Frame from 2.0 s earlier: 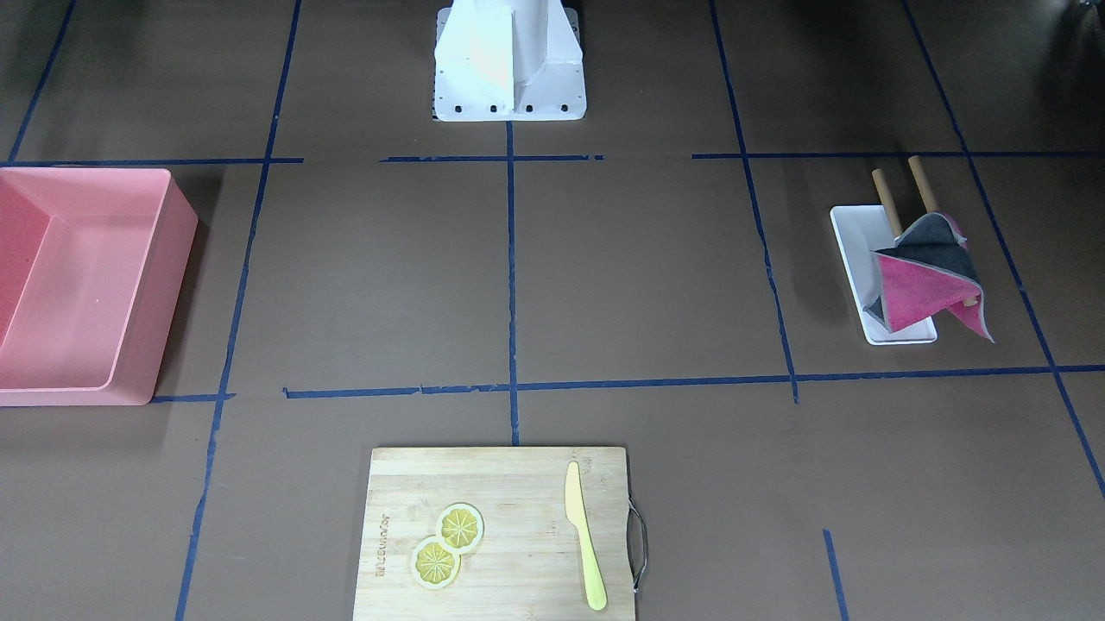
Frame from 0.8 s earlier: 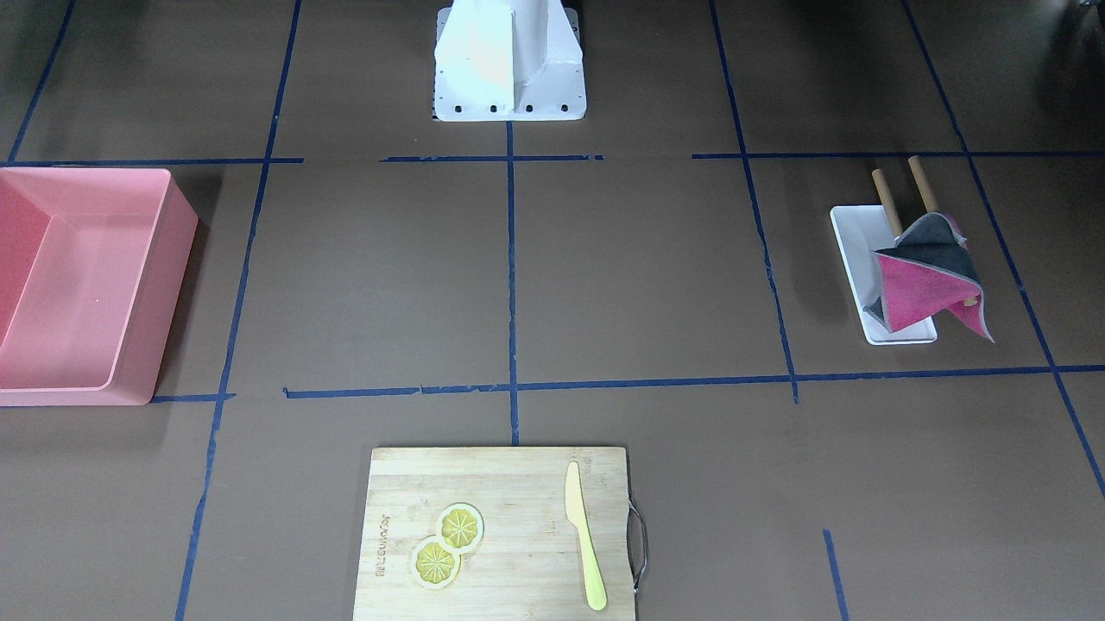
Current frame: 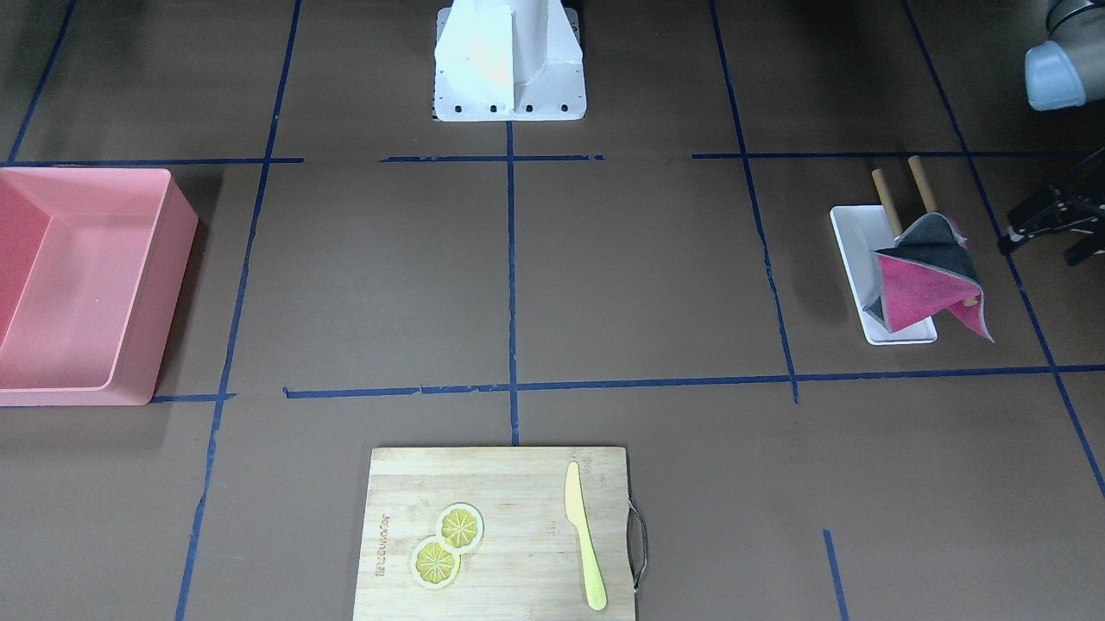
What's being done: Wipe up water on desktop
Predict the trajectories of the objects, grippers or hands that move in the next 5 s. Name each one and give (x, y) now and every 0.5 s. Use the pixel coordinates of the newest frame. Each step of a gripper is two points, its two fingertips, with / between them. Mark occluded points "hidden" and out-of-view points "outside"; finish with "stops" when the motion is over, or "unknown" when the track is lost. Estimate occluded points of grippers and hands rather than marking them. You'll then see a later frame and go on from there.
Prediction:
pink and grey cloth: (927, 278) (927, 278) (927, 278) (928, 274) (929, 270) (903, 277) (860, 283) (743, 260) (669, 230) (596, 201) (535, 176)
robot's left gripper: (1076, 270)/(1013, 259) (1007, 269)/(948, 264) (982, 270)/(945, 267) (964, 269)/(960, 268) (962, 260)/(959, 260) (941, 266)/(938, 267) (883, 267)/(880, 268) (766, 243)/(763, 244) (680, 211)/(678, 213) (605, 180)/(603, 182) (545, 152)/(543, 154)
robot's right gripper: outside outside outside outside outside outside outside (89, 225)/(19, 282) (264, 197)/(207, 261) (422, 160)/(377, 223) (485, 130)/(449, 192)

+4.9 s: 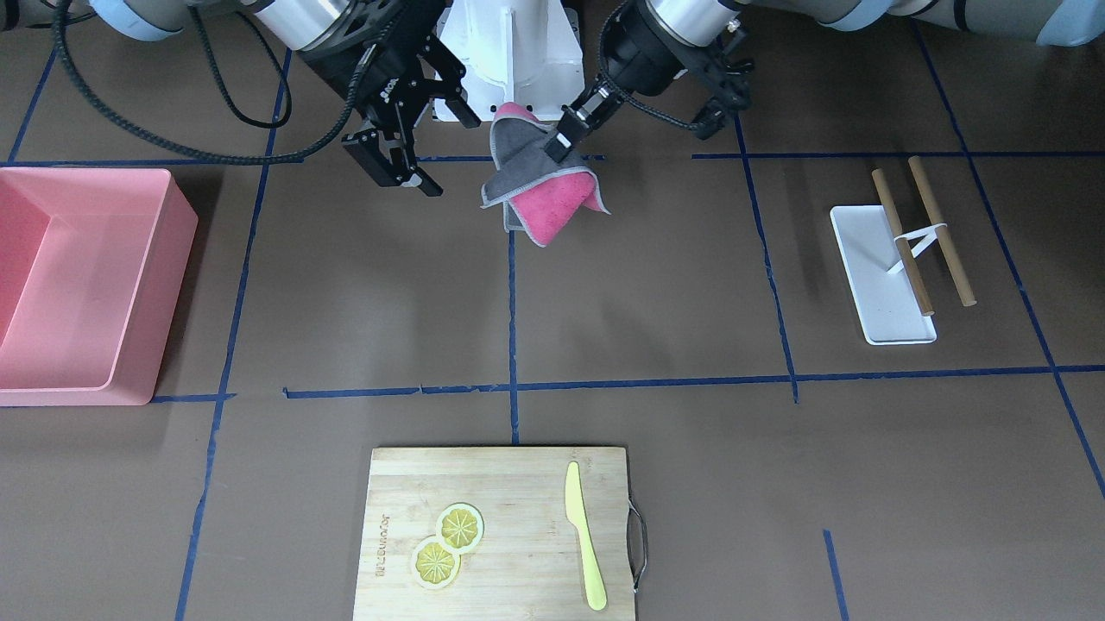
pink and grey cloth: (539, 178) (522, 171) (520, 164) (521, 166) (522, 171) (522, 172) (518, 165) (513, 158) stops
robot's left gripper: (554, 156)/(552, 158) (526, 144)/(524, 146) (527, 143)/(525, 145) (541, 159)/(539, 161) (545, 169)/(543, 172) (528, 153)/(527, 155) (522, 144)/(520, 146) (518, 139)/(517, 142) (516, 137)/(515, 140) (515, 129)/(510, 140) (548, 111)/(525, 151)
robot's right gripper: (475, 131)/(439, 195) (503, 127)/(469, 187) (505, 118)/(471, 177) (504, 114)/(472, 174) (508, 114)/(476, 172) (511, 118)/(478, 175) (509, 119)/(476, 176) (509, 122)/(479, 175) (509, 136)/(493, 166) (503, 150)/(501, 153) (495, 158)/(493, 161)

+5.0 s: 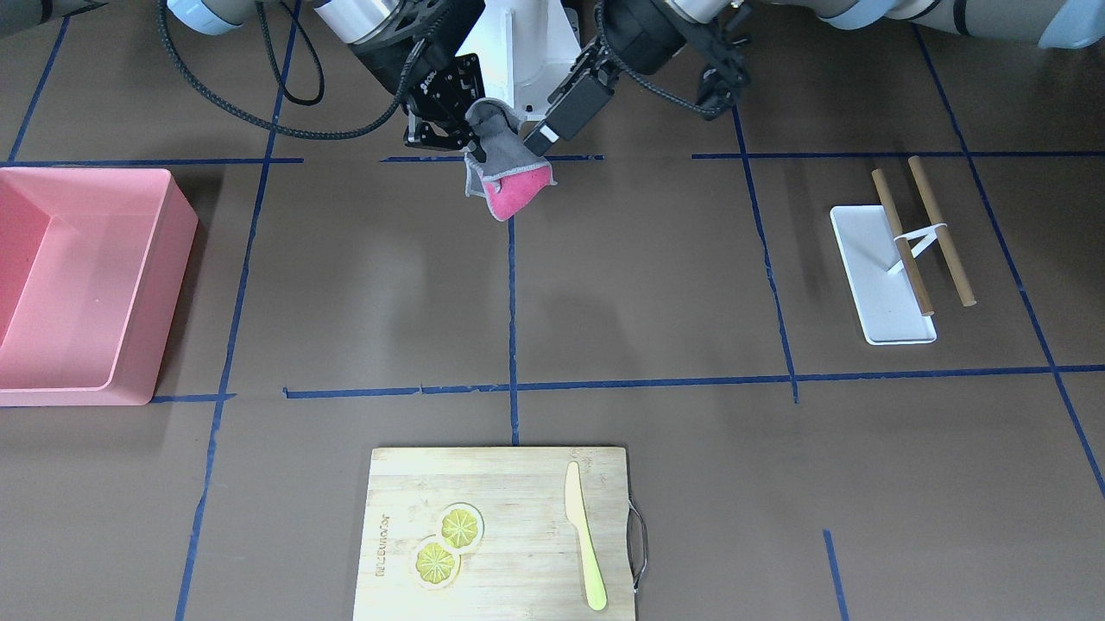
pink and grey cloth: (506, 162) (461, 185) (415, 207) (381, 215) (372, 209) (392, 215) (440, 240) (440, 262) (403, 283) (411, 277) (424, 269)
robot's left gripper: (552, 111)/(528, 151) (684, 148)/(642, 159) (825, 211)/(758, 206) (994, 233)/(919, 217) outside/(1073, 206) outside outside stops
robot's right gripper: (493, 159)/(491, 162) (437, 197)/(435, 199) (393, 215)/(390, 217) (373, 190)/(369, 191) (363, 191)/(359, 192) (389, 188)/(386, 188) (435, 216)/(432, 216) (460, 243)/(457, 243) (393, 270)/(390, 270) (315, 267)/(311, 267) (314, 260)/(311, 261)

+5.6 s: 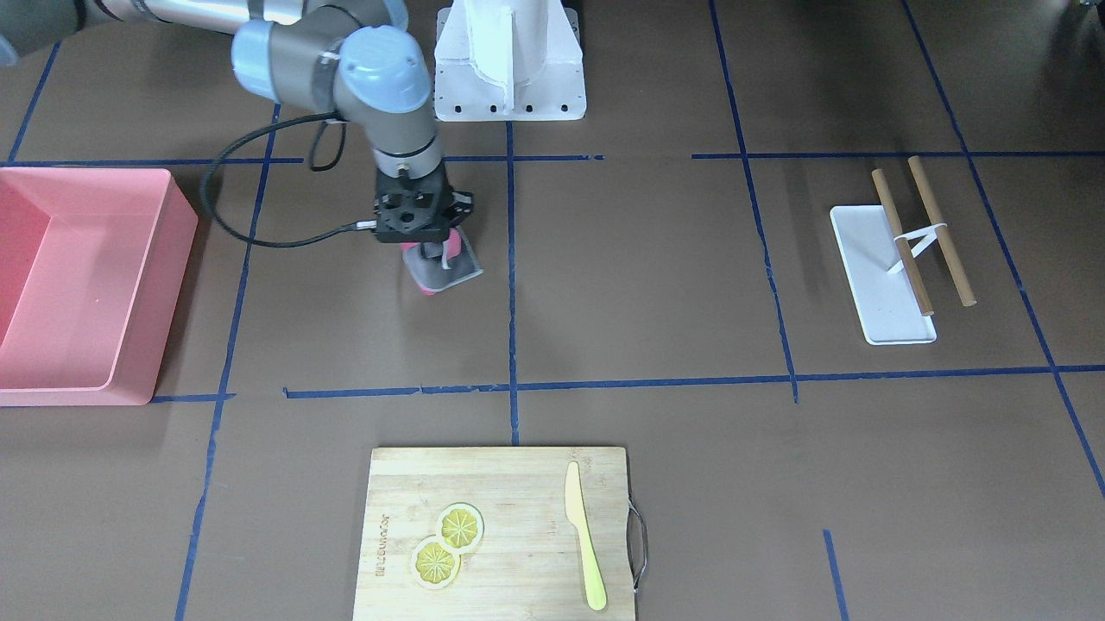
pink and grey cloth: (440, 259) (466, 257) (462, 255) (397, 254) (332, 254) (237, 246) (136, 236) (35, 227) (29, 242) (56, 266) (78, 285)
robot's right gripper: (436, 242)/(433, 242) (500, 230)/(497, 230) (465, 246)/(462, 245) (391, 263)/(387, 262) (327, 240)/(324, 240) (183, 233)/(178, 233) outside outside outside outside outside

